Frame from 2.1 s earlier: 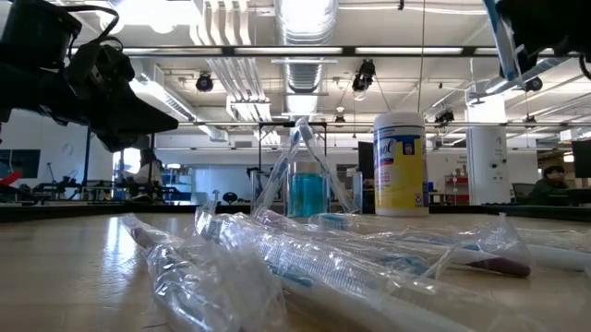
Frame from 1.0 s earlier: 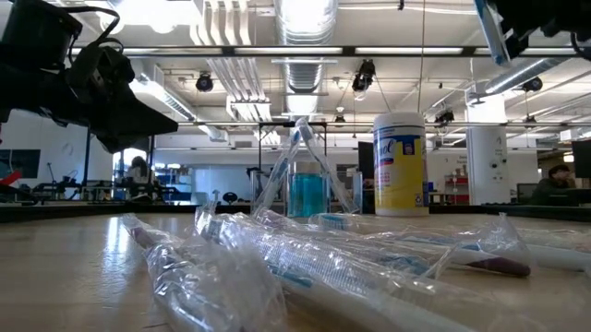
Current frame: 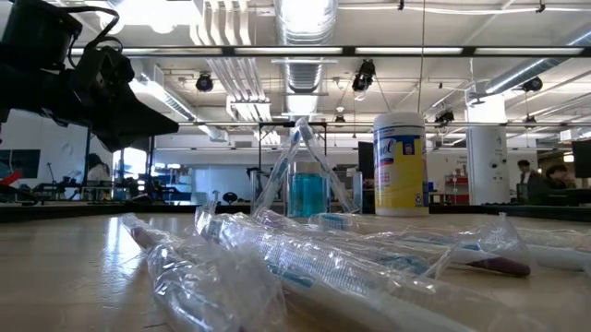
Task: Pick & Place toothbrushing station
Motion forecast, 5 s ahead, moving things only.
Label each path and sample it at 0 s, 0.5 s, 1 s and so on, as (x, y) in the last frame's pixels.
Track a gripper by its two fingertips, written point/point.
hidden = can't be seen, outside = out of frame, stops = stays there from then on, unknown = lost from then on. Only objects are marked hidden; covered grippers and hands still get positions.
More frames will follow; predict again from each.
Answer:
wrapped blue and white toothbrush: hidden (322, 42) (327, 99) (327, 125) (327, 151) (328, 164) stops
robot's right gripper: outside (324, 35)/(324, 35) (329, 97)/(329, 97) (326, 129)/(326, 129) (327, 147)/(328, 147) (325, 159)/(326, 159) (328, 138)/(334, 144) (406, 37)/(404, 42) (451, 44)/(450, 45) (461, 63)/(461, 63) (460, 78)/(459, 78)

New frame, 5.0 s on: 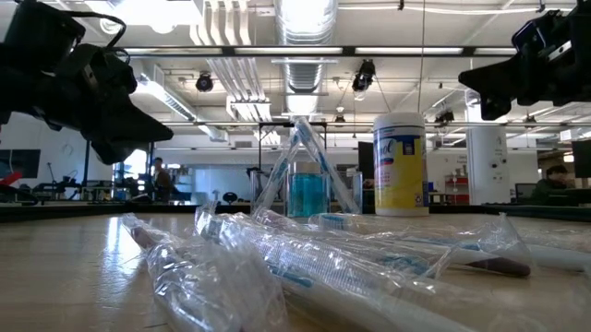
wrapped orange and white toothbrush: (454, 230) (454, 230) (454, 230) (454, 230) (454, 230) (454, 230) (452, 229) (432, 216) (353, 95) (321, 70) (290, 46)
robot's left gripper: (173, 132)/(172, 131) (186, 138)/(185, 137) (189, 130)/(189, 129) (187, 135)/(187, 134) (186, 134)/(185, 133) (186, 135)/(185, 134) (185, 137)/(184, 136) (185, 137)/(184, 136) (192, 117)/(192, 117) (236, 28)/(233, 23) (293, 17)/outside
robot's right gripper: (460, 78)/(459, 78) (459, 73)/(459, 74) (447, 73)/(447, 74) (410, 65)/(410, 65) (412, 134)/(411, 135) (383, 188)/(379, 193) (388, 251)/(385, 246) (385, 236)/(385, 236) (309, 63)/(308, 63) outside outside

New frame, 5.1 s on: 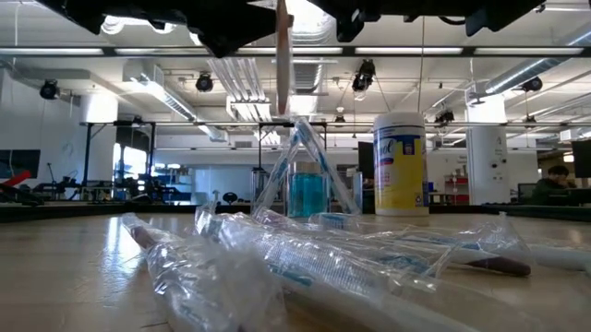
wrapped orange and white toothbrush: (284, 41) (281, 41) (279, 41) (244, 43) (189, 47) (174, 52) (222, 59) (256, 79) (268, 120) (276, 155) (273, 164)
robot's left gripper: (294, 17)/outside (293, 12)/outside (293, 10)/(293, 7) (248, 8)/(247, 6) (165, 18)/(163, 16) (155, 47)/(153, 46) (190, 17)/(190, 16) (280, 82)/(280, 81) (289, 123)/(289, 123) (286, 151)/(286, 150) (281, 159)/(282, 158)
robot's right gripper: outside outside outside outside (415, 11)/(414, 11) (443, 31)/(442, 31) (435, 14)/(435, 14) (435, 15)/(435, 15) stops

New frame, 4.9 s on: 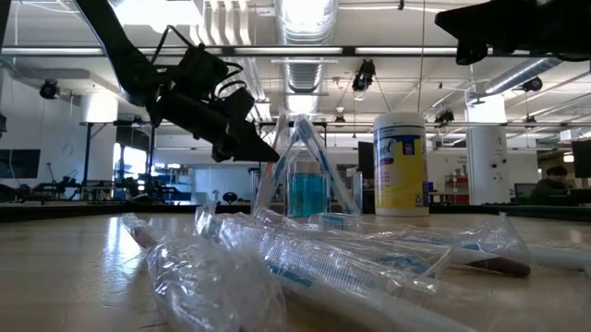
robot's left gripper: (282, 157)/(283, 156) (281, 159)/(282, 158) (278, 159)/(284, 152) (242, 72)/(242, 62) (187, 44)/(186, 43) (174, 74)/(174, 73) (166, 80)/(166, 79) (160, 81)/(159, 80) (159, 84)/(159, 83) (155, 95)/(154, 94) (153, 93)/(152, 92)
robot's right gripper: (435, 19)/(435, 19) (435, 20)/(435, 20) (435, 20)/(435, 20) (435, 20)/(435, 20) (435, 20)/(435, 20) (435, 20)/(435, 20) (435, 27)/(435, 27) (433, 60)/(432, 61) (388, 121)/(388, 122) (352, 201)/(360, 204) (368, 247)/(380, 240)

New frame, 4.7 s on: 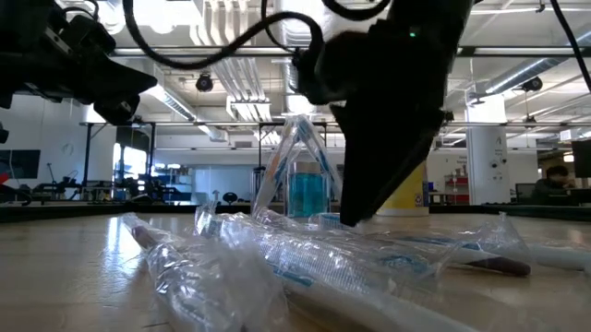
wrapped blue and white toothbrush: (459, 244) (462, 240) (465, 236) (392, 117) (427, 73) (451, 48) (430, 45) (360, 69) (330, 114) (333, 149) (332, 162)
robot's right gripper: (347, 227)/(360, 225) (370, 253)/(381, 245) (390, 262)/(391, 260) (319, 95)/(319, 95) outside (442, 12)/(442, 12) (425, 15)/(425, 15) (339, 12)/(339, 12) (314, 86)/(314, 86) (328, 118)/(328, 118) (326, 139)/(326, 139)

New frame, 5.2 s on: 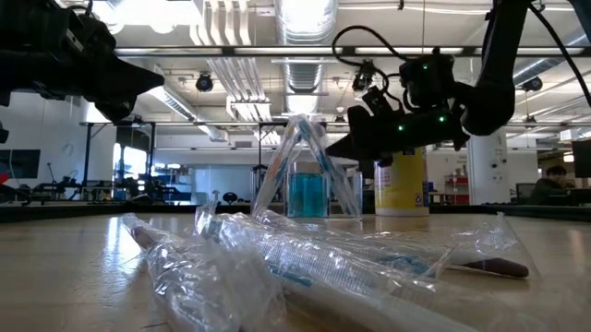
robot's left gripper: (163, 91)/(162, 90) (163, 90)/(163, 89) (158, 90)/(157, 89) (156, 90)/(155, 89) (156, 91)/(155, 90) (154, 89)/(154, 89) (154, 90)/(153, 88) (157, 94)/(156, 94) (159, 107)/(158, 106) (161, 94)/(161, 93) (161, 94)/(161, 94)
robot's right gripper: (325, 152)/(325, 153) (340, 112)/(346, 118) (407, 30)/(405, 39) (441, 52)/(441, 53) (445, 67)/(445, 67) (445, 65)/(444, 65) (433, 78)/(433, 78) (386, 88)/(386, 89) (353, 102)/(353, 103) (306, 148)/(317, 158) (311, 201)/(326, 204)

